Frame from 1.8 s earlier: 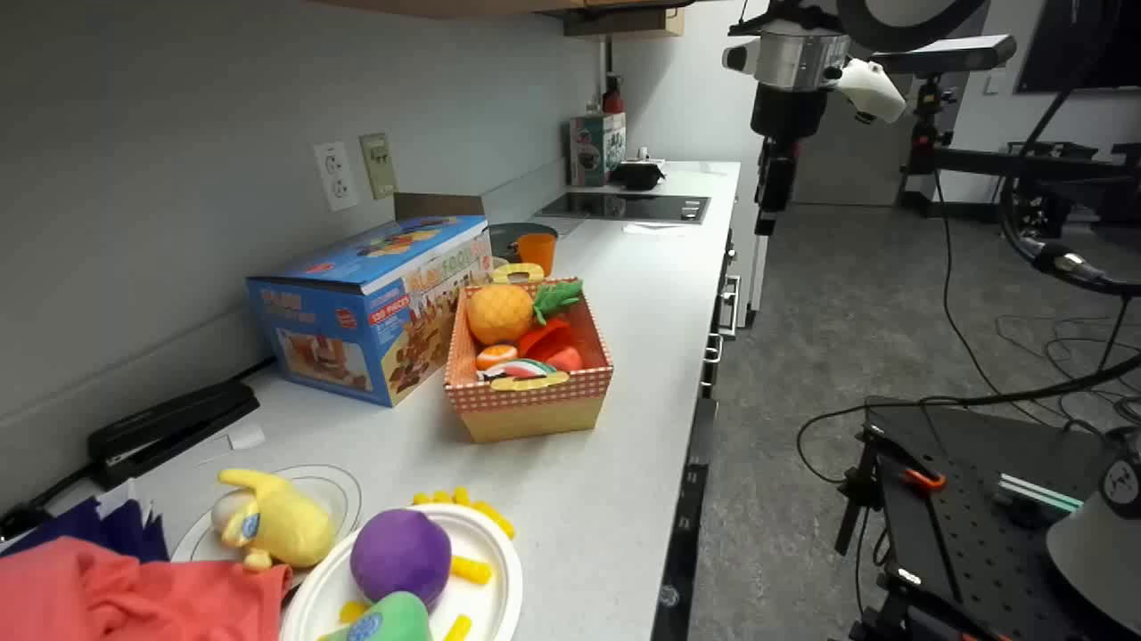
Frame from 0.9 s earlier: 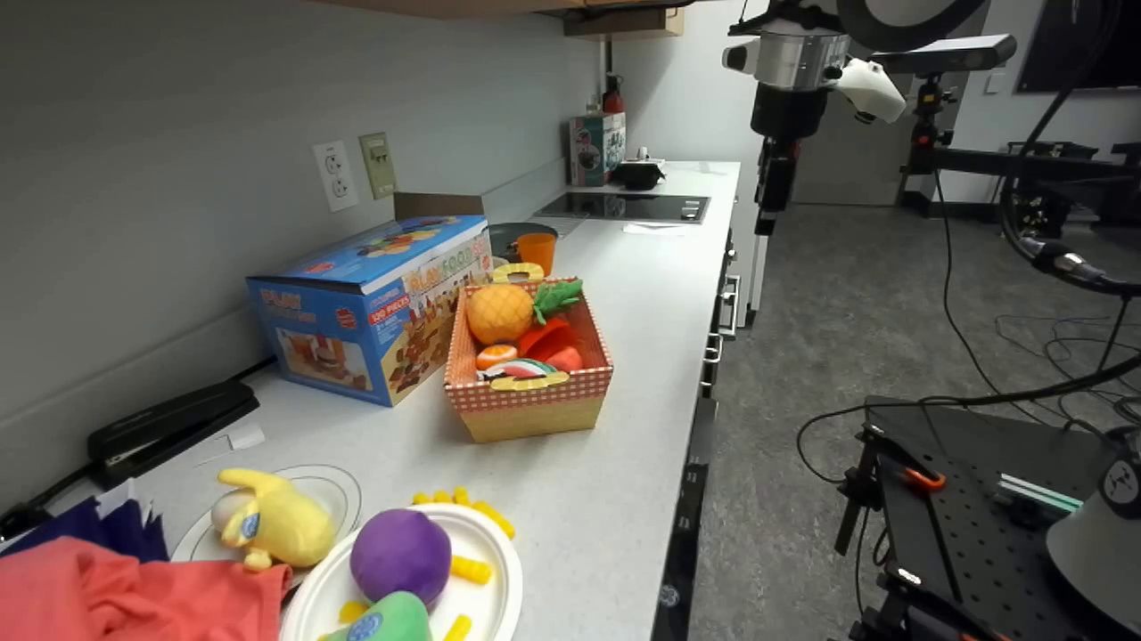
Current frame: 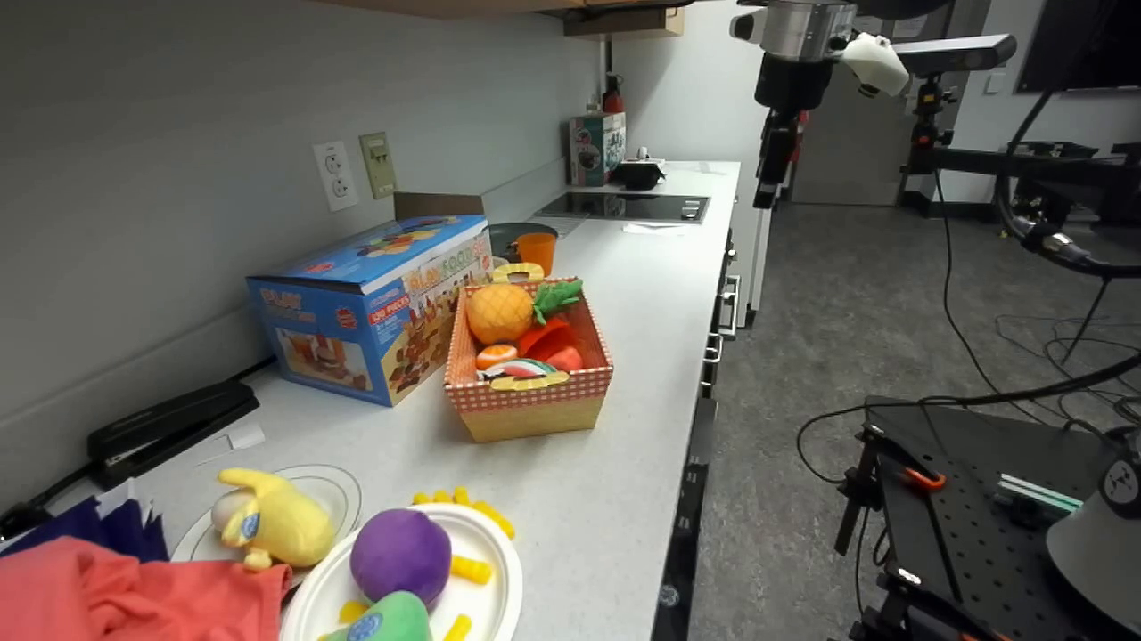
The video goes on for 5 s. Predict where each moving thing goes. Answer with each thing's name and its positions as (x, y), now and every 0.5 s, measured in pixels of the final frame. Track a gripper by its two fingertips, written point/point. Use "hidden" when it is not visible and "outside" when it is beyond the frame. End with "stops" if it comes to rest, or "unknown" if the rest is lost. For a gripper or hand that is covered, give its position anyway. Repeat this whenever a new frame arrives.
black robot gripper: (761, 207)/(763, 198) (791, 140)/(786, 134) (794, 115)/(790, 110) (795, 94)/(792, 91) outside outside outside outside outside outside outside

